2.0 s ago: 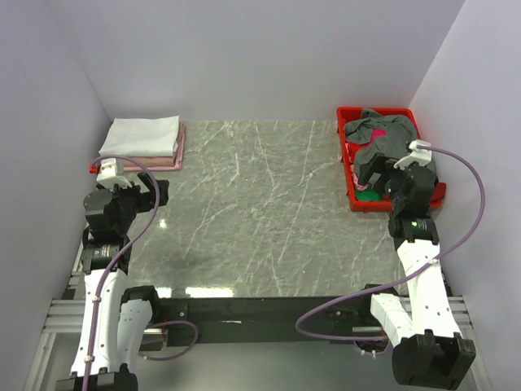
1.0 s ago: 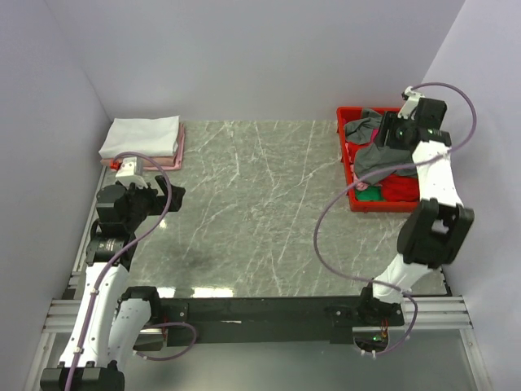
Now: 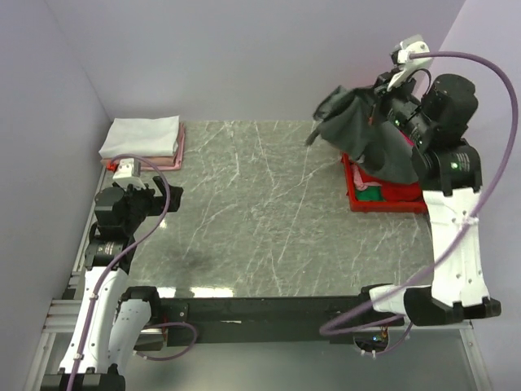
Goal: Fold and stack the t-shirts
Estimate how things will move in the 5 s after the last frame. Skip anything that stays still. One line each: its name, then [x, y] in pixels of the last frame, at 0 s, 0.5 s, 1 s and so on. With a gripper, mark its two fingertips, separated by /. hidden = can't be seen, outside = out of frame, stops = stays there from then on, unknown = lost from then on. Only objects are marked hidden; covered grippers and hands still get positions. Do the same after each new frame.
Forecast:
dark gray t-shirt: [368, 134] [282, 201] [263, 224] [260, 234] [262, 243] [262, 243] [260, 210] [254, 120] [253, 145] [267, 204] [267, 204]
robot's left gripper: [155, 190]/[181, 188] [150, 189]/[177, 186] [167, 185]/[191, 189] [215, 204]/[233, 212] [211, 200]/[230, 212] [236, 206]/[246, 213] [239, 216]/[239, 216] [200, 106]/[200, 106] [200, 177]/[210, 181] [177, 199]/[203, 195] [197, 241]/[216, 231]
robot's right gripper: [357, 89]/[357, 89] [302, 119]/[302, 119] [269, 151]/[269, 151] [277, 151]/[279, 149] [293, 184]/[306, 166] [290, 212]/[300, 202] [289, 210]/[289, 210] [298, 92]/[298, 92] [308, 196]/[312, 184] [310, 216]/[317, 198] [320, 250]/[322, 233]

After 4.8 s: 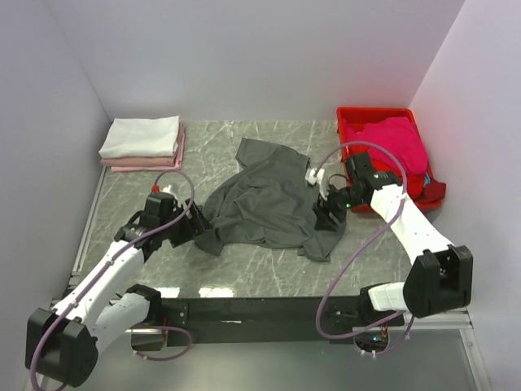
dark gray t-shirt: [267, 204] [267, 204] [267, 204] [258, 170] [243, 112] [244, 144] [270, 189] [282, 209] [282, 209] [271, 216] [267, 221]
robot's left gripper: [194, 236]/[212, 226] [209, 257]/[225, 251] [216, 250]/[221, 249] [214, 234]/[214, 234] [169, 61]/[169, 61] [171, 160]/[171, 160] [167, 221]/[190, 215] [199, 219]/[218, 214] [201, 212]/[209, 210] [187, 229]/[187, 229] [183, 246]/[183, 246]
robot's right gripper: [315, 229]/[319, 213] [320, 257]/[321, 241] [317, 257]/[319, 245] [316, 235]/[316, 235] [336, 70]/[336, 70] [340, 179]/[340, 179] [331, 246]/[334, 217] [309, 227]/[318, 208] [309, 220]/[319, 203] [311, 217]/[322, 200] [314, 207]/[327, 193]

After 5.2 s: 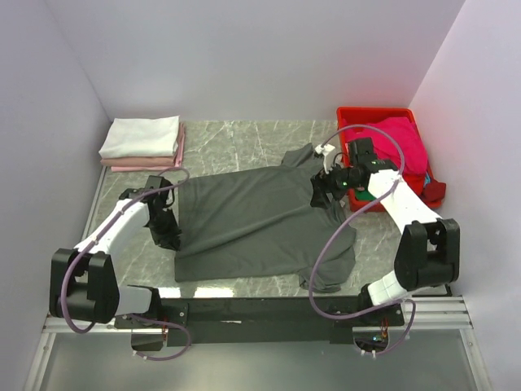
robot's left gripper: [177, 249]/[179, 248] [162, 202]/[183, 194] [151, 191]/[176, 184] [153, 197]/[177, 190] stops
robot's right gripper: [311, 204]/[324, 191] [305, 166]/[318, 157] [306, 140]/[316, 139] [306, 144]/[314, 145] [309, 142]/[312, 143] [309, 143]/[313, 143] [308, 149]/[308, 149] [307, 150]/[307, 150] [285, 205]/[290, 199] [285, 186]/[291, 179] [283, 201]/[291, 194]

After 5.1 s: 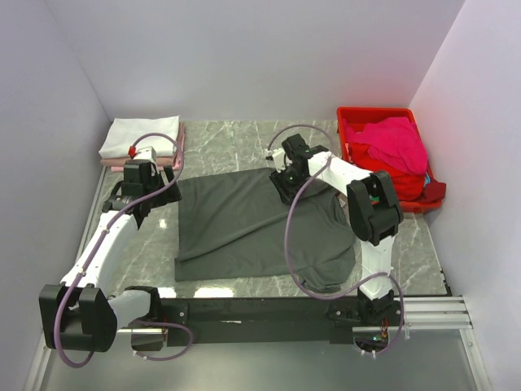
robot's right gripper: [283, 202]/[291, 196] [281, 180]/[281, 180] [279, 190]/[287, 183] [282, 189]/[282, 189] [279, 186]/[287, 180] [279, 192]/[285, 187] [280, 191]/[285, 187] [284, 185]/[284, 185] [304, 149]/[304, 149] [303, 142]/[303, 142] [305, 137]/[305, 137]

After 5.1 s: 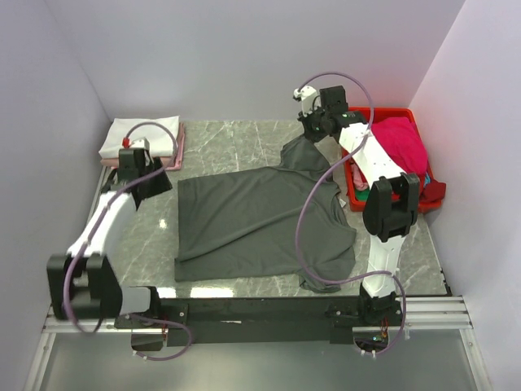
dark gray t-shirt: [267, 221] [267, 221] [267, 221] [267, 221] [267, 221] [267, 221] [267, 220] [264, 202] [275, 149] [275, 165] [269, 210]
robot's left gripper: [158, 188]/[171, 184] [172, 187]/[180, 183] [176, 183]/[184, 179] [174, 177]/[183, 173] [176, 181]/[183, 178] [180, 179]/[186, 177] [183, 178]/[183, 178] [177, 149]/[177, 149] [148, 109]/[148, 109] [101, 108]/[101, 108] [166, 145]/[166, 145]
robot's right gripper: [305, 136]/[305, 136] [303, 137]/[303, 137] [305, 137]/[305, 137] [304, 137]/[304, 137] [304, 137]/[304, 137] [304, 137]/[304, 137] [304, 138]/[304, 138] [314, 127]/[314, 127] [370, 55]/[370, 55] [419, 68]/[419, 68] [334, 98]/[334, 98]

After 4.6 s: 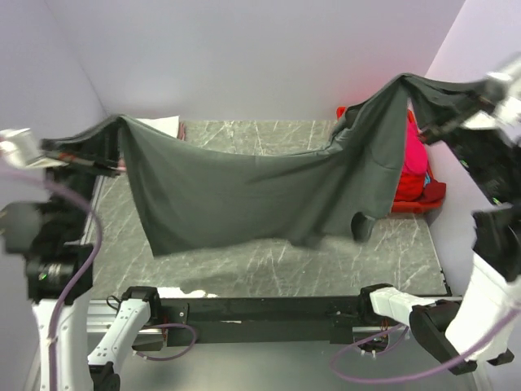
dark gray t-shirt: [273, 178] [268, 221] [266, 218] [265, 209] [265, 209] [265, 211] [264, 213] [263, 217] [262, 219] stops
robot's left gripper: [120, 113]/[120, 113] [173, 154]/[173, 154] [185, 160]/[185, 160] [184, 153]/[184, 153] [183, 153]/[183, 153] [184, 157]/[184, 157] [181, 160]/[181, 160] [179, 165]/[179, 165] [177, 168]/[177, 168] [177, 172]/[177, 172] [176, 175]/[176, 175]
robot's right gripper: [400, 69]/[400, 69] [318, 114]/[318, 114] [303, 127]/[303, 127] [307, 118]/[307, 118] [308, 123]/[308, 123] [311, 135]/[311, 135] [314, 148]/[314, 148] [316, 161]/[316, 161] [319, 166]/[319, 166] [321, 168]/[321, 168] [322, 175]/[322, 175]

